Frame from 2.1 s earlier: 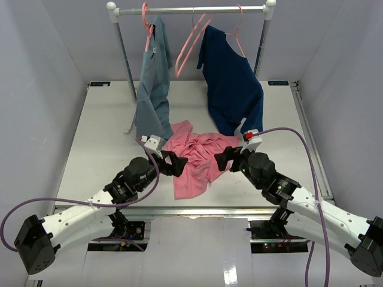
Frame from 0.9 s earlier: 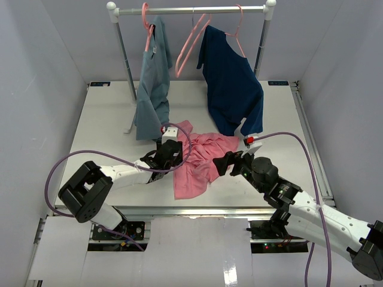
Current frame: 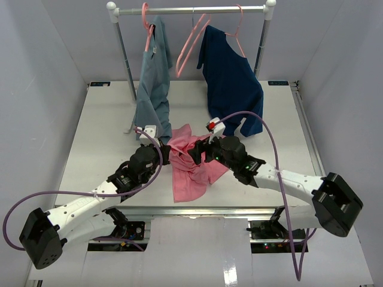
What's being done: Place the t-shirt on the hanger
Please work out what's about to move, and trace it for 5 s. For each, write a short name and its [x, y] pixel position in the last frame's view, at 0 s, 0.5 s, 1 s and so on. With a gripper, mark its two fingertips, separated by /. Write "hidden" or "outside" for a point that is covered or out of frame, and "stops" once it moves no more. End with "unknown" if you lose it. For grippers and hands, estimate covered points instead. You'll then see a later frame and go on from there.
robot's right gripper: [189, 150]/[202, 142] [183, 158]/[195, 151] [190, 159]/[201, 153] [199, 160]/[200, 159] [208, 145]/[208, 144] [208, 152]/[208, 152] [208, 153]/[211, 151] [207, 151]/[215, 147] [201, 150]/[213, 144] [194, 156]/[203, 152] [211, 146]/[211, 146]

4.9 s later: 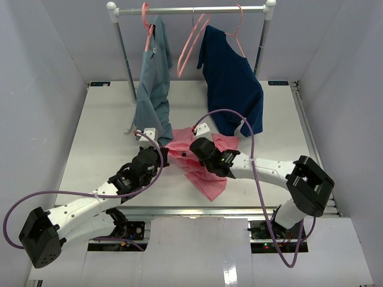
pink hanger with metal hook: [192, 41] [192, 41] [192, 41] [192, 41] [192, 41] [193, 41] [194, 41] [191, 40] [197, 39] [196, 38] [204, 32]
robot's left gripper: [166, 148]/[166, 148] [171, 126]/[171, 126] [167, 153]/[167, 153] [172, 159]/[172, 159] [172, 160]/[172, 160] [175, 166]/[175, 166] stops
robot's right gripper: [205, 153]/[205, 153] [219, 124]/[219, 124] [230, 158]/[230, 158] [222, 166]/[230, 164] [200, 95]/[219, 93] [170, 58]/[190, 56] [186, 57]/[201, 56] [197, 56]/[203, 56] [200, 58]/[203, 57] [199, 56]/[200, 56] [209, 49]/[210, 49]

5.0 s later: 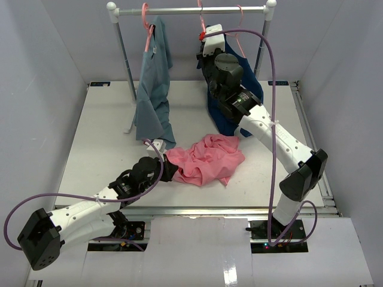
pink t-shirt: [206, 160] [208, 159] [207, 157] [205, 155] [205, 155] [205, 155] [206, 152] [206, 152] [203, 150] [202, 146] [205, 129]
pink hanger with metal hook: [204, 31] [224, 81] [224, 146] [216, 157] [215, 158] [210, 158] [205, 152] [204, 146] [202, 140] [204, 139] [221, 127]
robot's left gripper: [177, 166]/[177, 166] [181, 162]/[181, 162] [188, 138]/[188, 138] [182, 131]/[182, 131] [182, 131]/[182, 131] [185, 131]/[185, 131] [192, 129]/[192, 129] [198, 129]/[198, 129] [203, 133]/[203, 133] [207, 139]/[211, 141] [198, 133]/[211, 141]
robot's right gripper: [210, 50]/[210, 50] [232, 96]/[232, 95] [241, 163]/[242, 162] [239, 174]/[239, 174] [238, 174]/[238, 174] [233, 176]/[234, 175] [225, 170]/[226, 169] [222, 166]/[222, 166] [222, 161]/[222, 161] [224, 159]/[224, 159] [238, 155]/[238, 155]

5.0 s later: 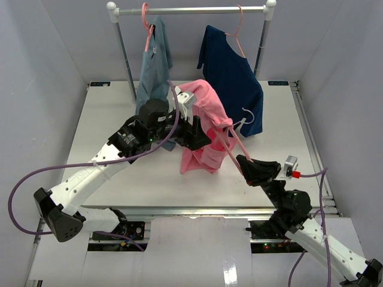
pink t-shirt: [205, 129] [198, 140] [196, 147] [194, 149] [193, 150] [191, 151] [191, 152] [191, 153] [190, 155] [188, 158] [184, 163]
pink hanger with metal hook: [221, 127] [211, 141] [203, 149] [200, 154] [200, 155] [200, 156] [199, 157] [196, 159] [194, 163] [192, 167] [189, 173]
robot's left gripper: [198, 133]/[211, 141] [183, 112]/[192, 132] [184, 134]/[186, 155] [179, 150]/[180, 165] [185, 147]/[186, 162] [194, 150]/[194, 161] [194, 151]/[194, 151] [197, 152]/[197, 152] [195, 152]/[195, 167] [196, 160]/[194, 176] [194, 158]/[192, 174]
robot's right gripper: [238, 155]/[238, 155] [232, 164]/[233, 164] [226, 172]/[227, 172] [225, 174]/[225, 174] [225, 175]/[225, 175] [225, 175]/[225, 174] [225, 176]/[225, 176] [223, 179]/[223, 178] [223, 180]/[224, 180] [223, 183]/[223, 182] [223, 187]/[223, 186]

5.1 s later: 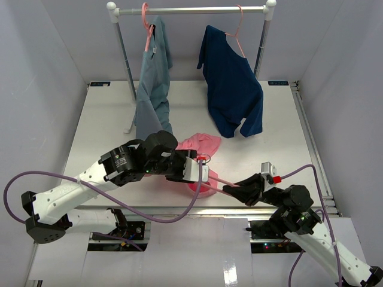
pink t-shirt: [183, 163] [180, 171] [179, 172] [178, 173] [177, 173] [178, 172] [180, 170] [185, 169] [192, 170] [191, 177] [196, 180]
pink hanger with metal hook: [189, 174] [186, 181] [185, 173] [187, 159] [189, 154] [191, 153] [190, 158] [194, 161] [196, 166] [199, 175] [202, 178]
robot's left gripper: [193, 161]/[192, 174] [187, 182]/[187, 182] [183, 163]/[184, 163] [183, 156]/[183, 157] [184, 156]/[184, 156] [185, 156]/[185, 156] [180, 164]/[181, 164] [181, 169]/[181, 169] [188, 172]/[188, 173] [194, 180]/[194, 180] [196, 182]/[196, 183]
robot's right gripper: [223, 187]/[223, 187] [219, 189]/[219, 188] [229, 166]/[240, 153] [219, 162]/[229, 154] [204, 171]/[211, 166] [206, 171]/[206, 171] [224, 145]/[224, 145] [240, 136]/[240, 136] [225, 143]/[225, 143] [219, 170]/[223, 162] [202, 169]/[205, 158]

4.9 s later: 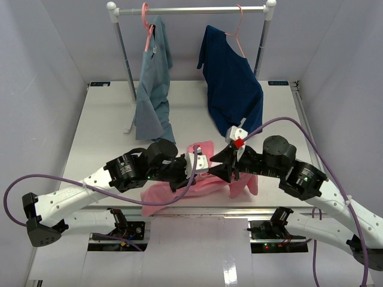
pink t-shirt: [196, 180] [199, 182] [198, 180] [205, 176] [214, 170] [222, 170] [220, 171] [224, 178] [225, 171] [225, 172] [225, 175]
pink hanger with metal hook: [202, 178] [205, 178] [203, 176] [209, 171] [218, 165] [226, 164] [224, 169] [228, 175] [229, 160] [229, 160] [229, 165]
robot's left gripper: [195, 182]/[195, 182] [195, 185]/[196, 185] [194, 176]/[196, 185] [187, 167]/[191, 180] [168, 151]/[176, 162] [167, 162]/[167, 162] [162, 146]/[162, 146] [156, 142]/[170, 153] [174, 160]/[180, 173] [184, 159]/[187, 164] [179, 155]/[179, 155]
robot's right gripper: [206, 170]/[209, 159] [191, 170]/[192, 162] [196, 168]/[196, 167] [212, 161]/[212, 161] [223, 149]/[224, 149] [231, 147]/[231, 147] [234, 156]/[234, 156] [232, 167]/[232, 166] [229, 147]/[229, 147] [228, 146]/[229, 146] [227, 151]/[227, 151]

